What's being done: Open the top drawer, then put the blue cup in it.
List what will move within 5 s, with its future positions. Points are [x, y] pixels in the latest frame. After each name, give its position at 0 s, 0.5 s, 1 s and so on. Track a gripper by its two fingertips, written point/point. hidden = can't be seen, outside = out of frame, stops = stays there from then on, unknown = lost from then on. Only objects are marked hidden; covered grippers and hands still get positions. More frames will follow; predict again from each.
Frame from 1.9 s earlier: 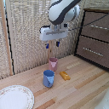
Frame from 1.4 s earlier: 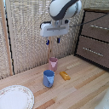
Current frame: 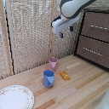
gripper: [71, 31]/[63, 37] [74, 30]/[67, 36] [77, 28]/[71, 36] [81, 28]/[76, 37] [88, 26]/[83, 36] [97, 24]/[92, 34] [100, 25]/[96, 35] [100, 23]/[96, 33] [106, 22]/[101, 32] [103, 24]/[99, 33] [102, 27]/[101, 29]

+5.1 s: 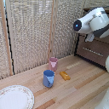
brown fabric drawer: [96, 26] [94, 29] [92, 30] [91, 31] stops
gripper: [101, 28]/[100, 29] [93, 30]/[93, 32] [87, 33]/[87, 34] [87, 32]/[86, 36] [85, 30]/[80, 40] [81, 35]/[75, 44] [76, 41]/[70, 49] [73, 48]/[66, 54] [70, 52]/[63, 57] [66, 55]/[58, 59] [60, 63]/[51, 67]

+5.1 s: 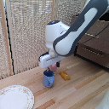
blue cup: [49, 79] [49, 79] [48, 79] [48, 79] [48, 79] [49, 77] [51, 70] [55, 59] [59, 48] [63, 34] [69, 22]
gripper: [58, 65]/[50, 69] [55, 66]/[47, 70] [55, 69]/[47, 73] [57, 75]/[48, 78] [56, 75]/[48, 78] [53, 76]/[51, 76] [57, 68]/[56, 68] [61, 57]/[60, 57] [66, 48]/[65, 48] [70, 35]/[69, 34] [73, 19]/[72, 19]

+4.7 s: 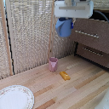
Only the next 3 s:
blue cup: [64, 27] [73, 18] [82, 9] [91, 0] [95, 3] [97, 5] hidden
gripper: [71, 28]/[70, 28] [74, 14]/[74, 14] outside outside outside [105, 5]/[104, 6] outside

